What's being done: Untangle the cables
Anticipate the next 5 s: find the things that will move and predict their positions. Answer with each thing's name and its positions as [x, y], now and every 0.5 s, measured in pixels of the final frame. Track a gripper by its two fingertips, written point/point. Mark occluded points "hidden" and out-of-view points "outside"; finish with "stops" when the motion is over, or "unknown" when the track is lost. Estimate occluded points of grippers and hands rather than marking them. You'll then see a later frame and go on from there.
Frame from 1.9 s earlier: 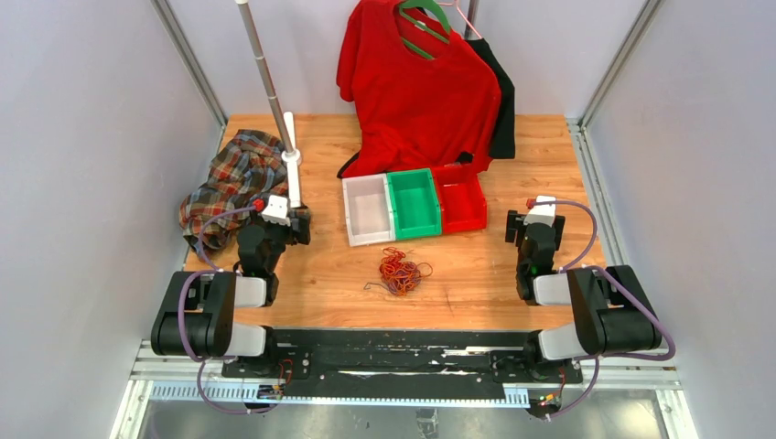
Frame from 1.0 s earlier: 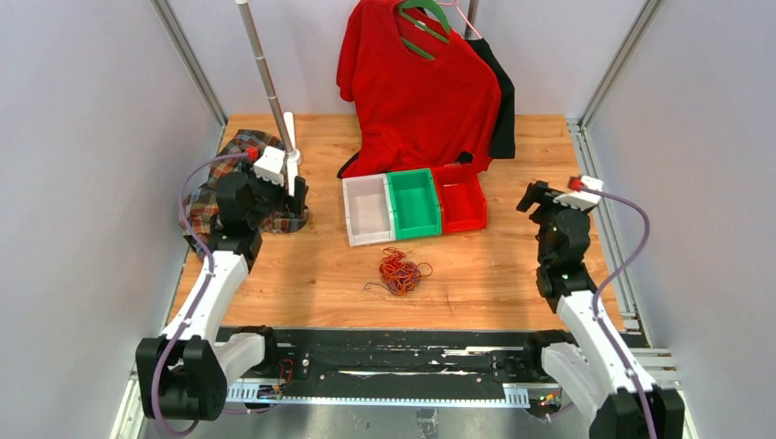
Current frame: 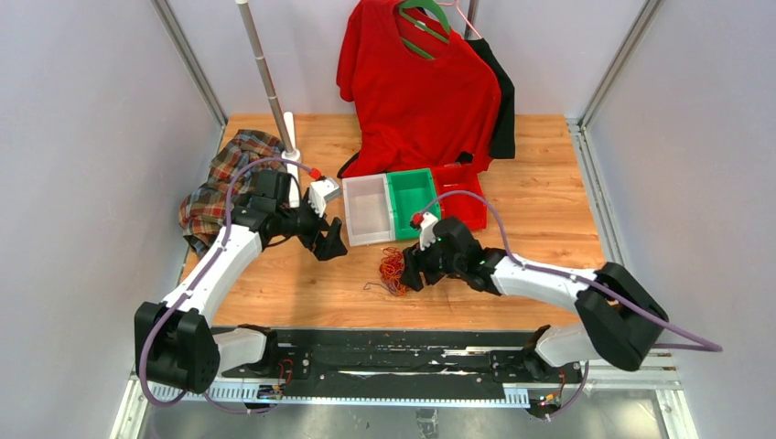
tangled cable bundle: [396, 273] [380, 274] [378, 269] [377, 268] [376, 269] [364, 269] [364, 276] [360, 272] [385, 278] stops
orange cable: [394, 269] [378, 270] [377, 266] [376, 265] [374, 264] [364, 265] [362, 272] [360, 268] [382, 271] stops
red cable: [395, 273] [380, 274] [378, 270] [377, 269] [376, 270] [364, 270] [362, 276] [359, 273] [383, 278] stops
robot's left gripper: [330, 230]/[347, 251] [334, 238]/[349, 261] [356, 251]/[363, 274] [366, 269]/[368, 277] [362, 262]/[362, 262] [354, 248]/[354, 249] [358, 245]/[358, 245] [359, 244]/[359, 244] [350, 232]/[360, 255] [357, 228]/[361, 265] [369, 243]/[369, 255]
robot's right gripper: [400, 280]/[415, 268] [386, 274]/[387, 273] [382, 265]/[383, 264] [378, 265]/[378, 264] [383, 265]/[384, 265] [412, 268]/[424, 261] [371, 251]/[391, 232] [366, 252]/[369, 249] [386, 239]/[386, 238] [380, 239]/[381, 238] [369, 242]/[369, 241]

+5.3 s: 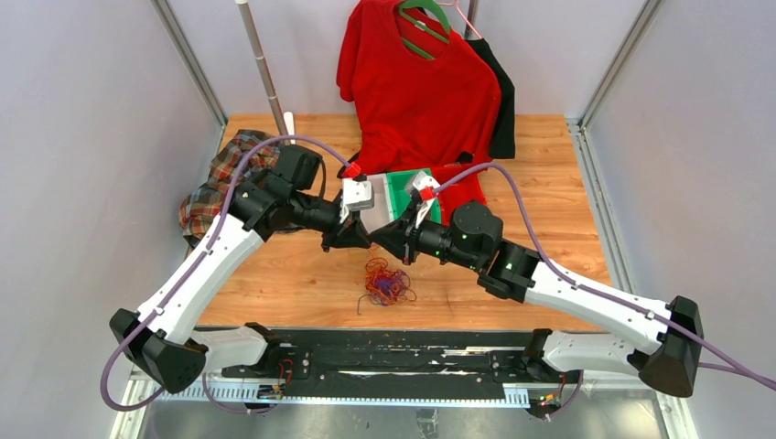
orange cable: [383, 276] [380, 260] [377, 242] [374, 224] [331, 156] [287, 86] [225, 39] [342, 106] [382, 116] [398, 121] [395, 136]
robot's left gripper: [371, 245]/[371, 245] [367, 221]/[367, 221] [367, 204]/[367, 204] [364, 194]/[364, 194] [334, 144]/[334, 144] [262, 47]/[262, 47] outside [319, 70]/[319, 70] [374, 76]/[374, 76] [389, 81]/[389, 81] [388, 106]/[388, 106]
robot's right gripper: [369, 235]/[370, 234] [381, 243]/[401, 222] [356, 244]/[375, 223] [342, 237]/[357, 222] [366, 262]/[382, 250] [380, 278]/[397, 266] [382, 278]/[403, 264] [406, 207]/[434, 197] [440, 200]/[461, 199] [424, 208]/[440, 207] [407, 210]/[430, 211]

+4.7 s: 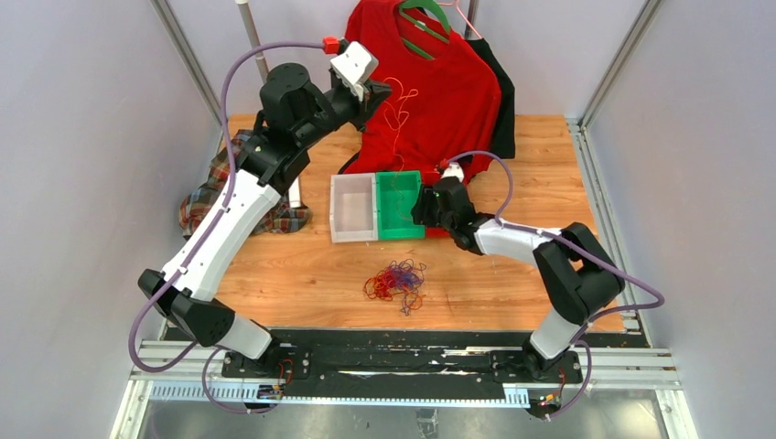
orange cable: [400, 125] [390, 148] [393, 167] [396, 191] [398, 201] stops
robot's left gripper: [390, 89]/[390, 89] [385, 102]/[385, 102] [390, 139]/[390, 139] [397, 188]/[397, 188] [391, 201]/[392, 201] [391, 173]/[407, 202] [378, 231]/[384, 260] [381, 272]/[385, 288] [385, 275]/[385, 277] [372, 272]/[372, 272] [371, 248]/[371, 248]
robot's right gripper: [412, 211]/[427, 212] [411, 201]/[436, 202] [435, 199]/[461, 201] [456, 205]/[483, 209] [459, 208]/[485, 212] [456, 205]/[482, 207] [436, 224]/[459, 222] [431, 242]/[450, 238] [401, 257]/[421, 247] [408, 261]/[408, 261] [415, 251]/[433, 241]

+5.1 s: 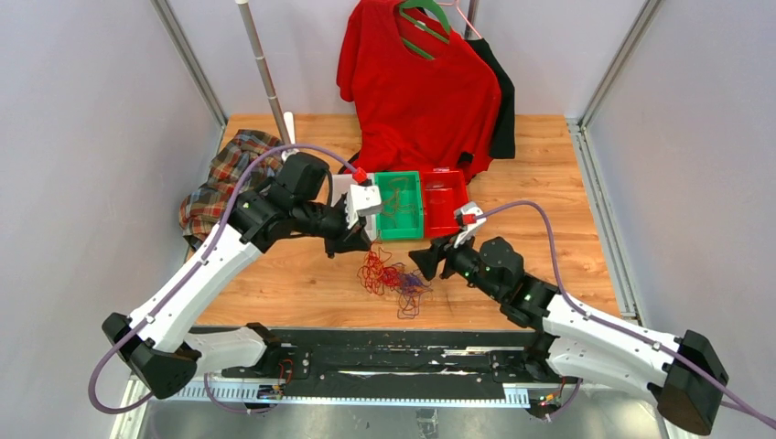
red cable: [380, 272] [374, 268] [375, 256] [364, 208] [361, 206] [352, 214] [348, 202] [329, 167] [343, 194] [352, 203] [359, 200]
robot's left gripper: [371, 248]/[371, 248] [372, 239]/[372, 239] [366, 218]/[366, 218] [337, 177]/[337, 177] [342, 183]/[342, 183] [343, 189]/[343, 189] [335, 180]/[335, 180] [302, 149]/[302, 149] [337, 169]/[337, 169] [351, 162]/[351, 162] [347, 165]/[347, 165]
robot's right gripper: [410, 252]/[429, 240] [361, 249]/[377, 233] [372, 257]/[385, 248] [394, 268]/[411, 258] [378, 225]/[402, 204] [346, 252]/[365, 231] [366, 270]/[382, 256] [387, 280]/[403, 269] [390, 271]/[410, 259] [409, 259]/[430, 247] [417, 257]/[438, 247]

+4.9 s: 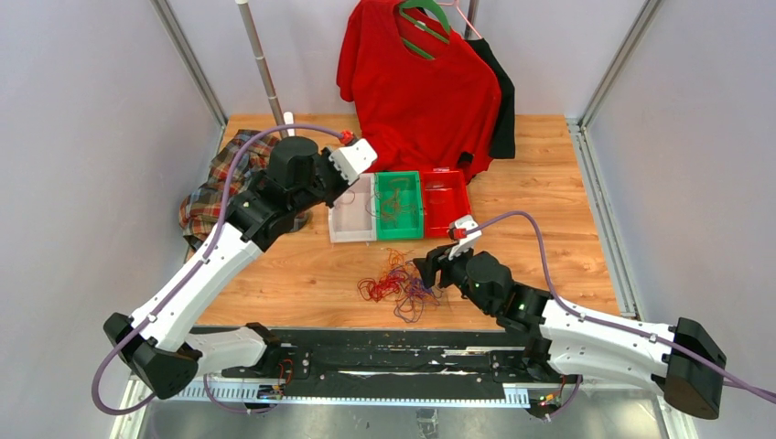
red cable: [359, 201] [360, 198] [360, 194] [359, 194] [362, 197] [364, 199] [367, 201] [367, 200] [365, 195] [366, 186] [371, 149]
robot's left gripper: [348, 173]/[348, 173] [344, 158]/[344, 158] [345, 155]/[345, 155] [345, 155]/[345, 155] [355, 160]/[355, 160] [372, 167]/[372, 167] [389, 170]/[389, 170] [400, 161]/[400, 161] [372, 157]/[372, 157] [362, 139]/[362, 139] [367, 112]/[367, 112]
robot's right gripper: [415, 257]/[437, 247] [420, 256]/[441, 246] [426, 252]/[446, 243] [430, 252]/[449, 244] [436, 250]/[455, 243] [438, 250]/[457, 243] [441, 253]/[459, 246] [442, 253]/[459, 246] stops

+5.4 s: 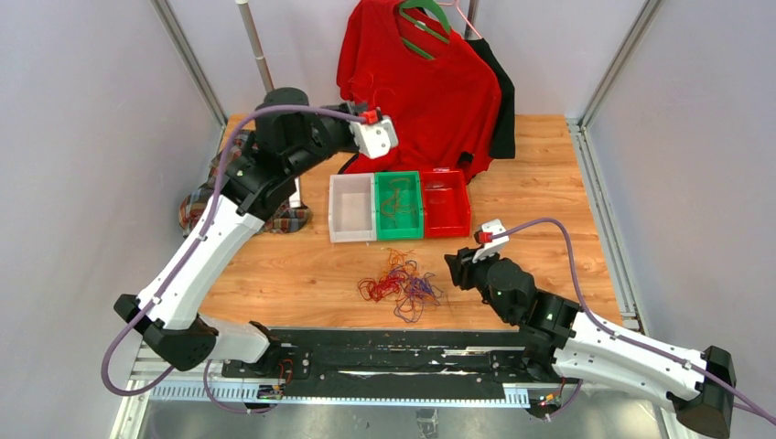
red cable: [376, 103] [386, 198] [381, 208] [376, 209] [372, 205] [368, 205] [366, 210] [363, 213] [361, 214] stops
robot's left gripper: [368, 106]/[368, 106] [372, 166]/[372, 166] [361, 174]/[361, 174] [356, 163]/[356, 163] [352, 151]/[352, 151] [351, 162]/[351, 162] [346, 186]/[346, 186] [346, 185]/[346, 185] [345, 195]/[345, 195] [345, 203]/[345, 203] [346, 179]/[346, 214]
robot's right gripper: [447, 254]/[458, 249] [449, 253]/[459, 249] [450, 253]/[460, 250] [449, 254]/[459, 251] [449, 255]/[459, 252] [448, 256]/[458, 252] [447, 256]/[457, 253] [446, 256]/[457, 253] [447, 249]/[457, 246] [446, 245]/[456, 242] [407, 247]/[427, 236]

